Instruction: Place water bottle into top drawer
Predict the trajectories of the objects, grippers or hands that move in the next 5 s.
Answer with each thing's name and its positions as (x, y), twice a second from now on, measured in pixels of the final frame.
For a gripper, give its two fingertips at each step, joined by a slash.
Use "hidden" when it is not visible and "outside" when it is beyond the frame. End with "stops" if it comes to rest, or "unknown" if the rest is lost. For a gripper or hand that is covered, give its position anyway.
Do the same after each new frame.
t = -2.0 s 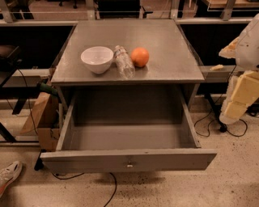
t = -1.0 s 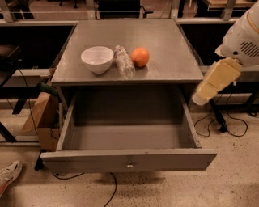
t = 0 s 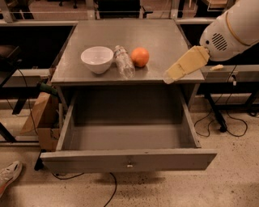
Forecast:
robot gripper with yellow fingers: (167, 79)/(206, 52) (147, 77)/(188, 56) (127, 75)/(170, 61) (121, 73)/(164, 61) (116, 71)/(158, 61) (106, 72)/(152, 65) (96, 73)/(147, 70) (95, 70)/(146, 70) (101, 65)/(149, 68) (105, 65)/(153, 67) (107, 67)/(154, 68)

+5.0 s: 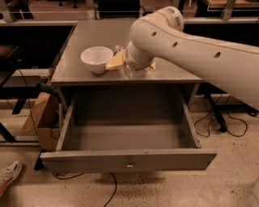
clear plastic water bottle: (124, 62) (124, 62) (123, 62) (124, 60) (127, 55) (136, 47) (146, 38) (151, 50) (168, 56) (165, 57) (156, 68)
robot gripper with yellow fingers: (107, 67)/(154, 68) (108, 70)/(149, 70) (114, 74)/(137, 73) (116, 72)/(136, 71) (119, 68)/(138, 66) (129, 60)/(146, 58) (139, 53)/(154, 49) (146, 61)/(162, 61) (168, 68)/(181, 66) (165, 68)/(178, 67) (161, 82)/(173, 77)

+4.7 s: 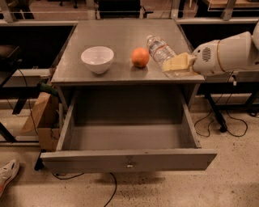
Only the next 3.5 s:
clear plastic water bottle: (163, 57) (152, 74) (143, 93) (137, 107) (135, 111) (130, 113) (126, 115) (123, 117)
robot gripper with yellow fingers: (164, 68)/(177, 67) (160, 89)/(170, 82) (155, 109)/(163, 99) (149, 122)/(157, 111) (143, 125)/(150, 115) (135, 127)/(144, 118) (127, 128)/(137, 122) (121, 129)/(133, 124)

